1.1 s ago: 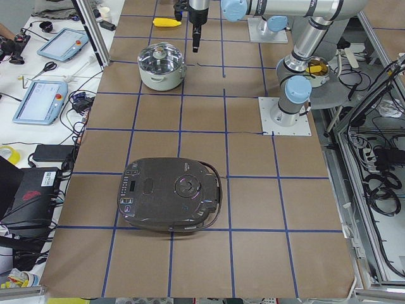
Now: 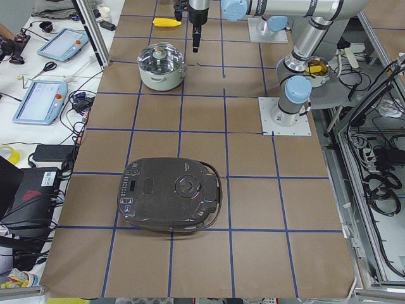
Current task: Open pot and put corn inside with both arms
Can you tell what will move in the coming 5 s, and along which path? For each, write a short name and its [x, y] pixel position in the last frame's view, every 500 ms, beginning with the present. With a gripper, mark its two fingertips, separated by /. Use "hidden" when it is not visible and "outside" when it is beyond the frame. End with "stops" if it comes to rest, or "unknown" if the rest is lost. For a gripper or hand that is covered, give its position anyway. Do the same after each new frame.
glass pot lid: [161, 58] [161, 58] [161, 58] [161, 58] [161, 58] [161, 58] [161, 58] [161, 58] [159, 57] [157, 55] [159, 73]
right gripper: [196, 53]/[196, 49] [196, 53]/[196, 49] [195, 53]/[195, 49] [194, 54]/[194, 50] [186, 55]/[186, 51] [171, 56]/[172, 52] [157, 57]/[158, 53] [155, 57]/[155, 53] [155, 54]/[155, 51] [153, 51]/[153, 48] [155, 70]/[155, 66]

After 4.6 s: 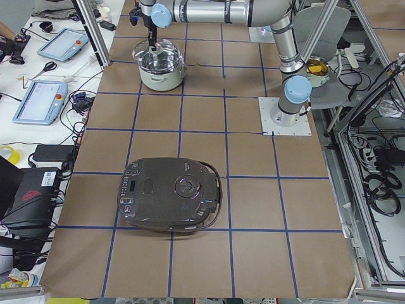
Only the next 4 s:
glass pot lid: [156, 54] [159, 76] [162, 98] [169, 112] [175, 121] [176, 124] [176, 128] stops
yellow corn cob: hidden hidden hidden hidden [162, 59] [162, 64] [162, 68] stops
right gripper: [153, 51]/[153, 47] [155, 73]/[155, 69] [157, 95]/[158, 91] [165, 109]/[165, 105] [171, 118]/[171, 114] [172, 122]/[172, 118] [173, 126]/[173, 122] [171, 118]/[170, 113] [168, 105]/[167, 99]
left gripper: outside outside [169, 41]/[169, 37] [169, 50]/[169, 47] [169, 54]/[169, 50] [171, 34]/[171, 30] [172, 14]/[172, 10] outside outside

